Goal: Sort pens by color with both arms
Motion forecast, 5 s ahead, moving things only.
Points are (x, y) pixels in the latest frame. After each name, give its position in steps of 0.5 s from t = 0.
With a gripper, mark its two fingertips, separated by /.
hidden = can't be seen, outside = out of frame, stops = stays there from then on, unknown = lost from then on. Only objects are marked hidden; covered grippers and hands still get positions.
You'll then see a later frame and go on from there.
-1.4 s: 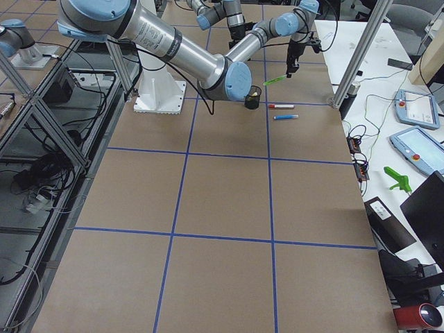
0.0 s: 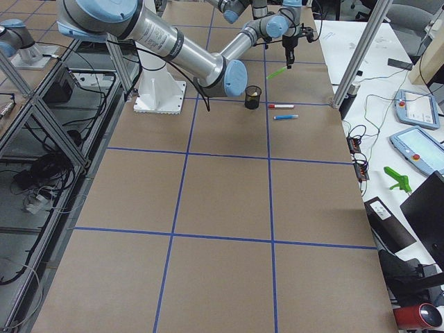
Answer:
green marker pen: (278, 72) (279, 75) (279, 78) (281, 84) (283, 94) (285, 104) (285, 104) (285, 104) hidden hidden hidden
robot's left gripper: (255, 47)/(265, 49) (256, 46)/(267, 49) (257, 46)/(268, 48) (257, 46)/(270, 47) (258, 46)/(272, 46) (260, 46)/(275, 45) (254, 60)/(269, 58) (246, 80)/(262, 78) (250, 88)/(266, 85) (247, 95)/(263, 91) (246, 97)/(260, 94)
robot's right gripper: (288, 67)/(289, 69) (289, 72)/(290, 74) (291, 74)/(291, 76) (291, 72)/(291, 74) (291, 68)/(293, 74) (292, 65)/(293, 73) (290, 99)/(290, 112) (295, 122)/(295, 137) (295, 142)/(297, 160) (295, 160)/(296, 180) (273, 182)/(277, 204)

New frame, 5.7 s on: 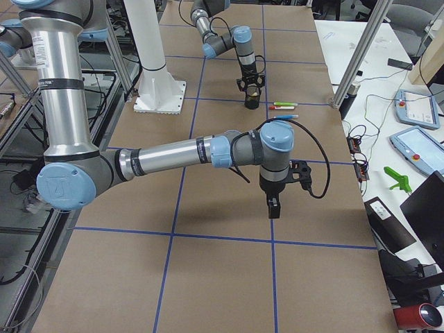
yellow marker pen: (254, 97) (254, 97) (254, 97) (255, 96) (255, 91) (256, 85) (266, 81) (276, 78) (284, 77) (292, 79) (293, 83)
robot's left gripper: (247, 97)/(259, 94) (250, 96)/(261, 94) (253, 95)/(263, 93) (255, 96)/(261, 94) (256, 95)/(259, 94) (254, 86)/(257, 86) (261, 77)/(264, 76) (269, 76)/(272, 75) (277, 81)/(279, 81) (284, 82)/(285, 82) (283, 81)/(283, 82)

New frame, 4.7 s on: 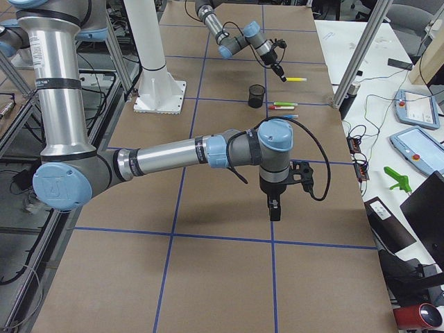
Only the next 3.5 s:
yellow marker pen: (296, 79) (291, 86) (287, 93) stops
robot's left gripper: (284, 81)/(285, 81) (282, 81)/(283, 82) (281, 78)/(284, 82) (278, 68)/(279, 73) (267, 42)/(267, 49) (265, 24)/(264, 31) (259, 12)/(258, 18) (251, 2)/(249, 8)
robot's right gripper: (270, 196)/(273, 219) (270, 196)/(273, 220) (270, 197)/(273, 220) (270, 194)/(273, 218) (271, 194)/(273, 218) (270, 196)/(272, 219) (269, 196)/(271, 220) (264, 195)/(264, 220)

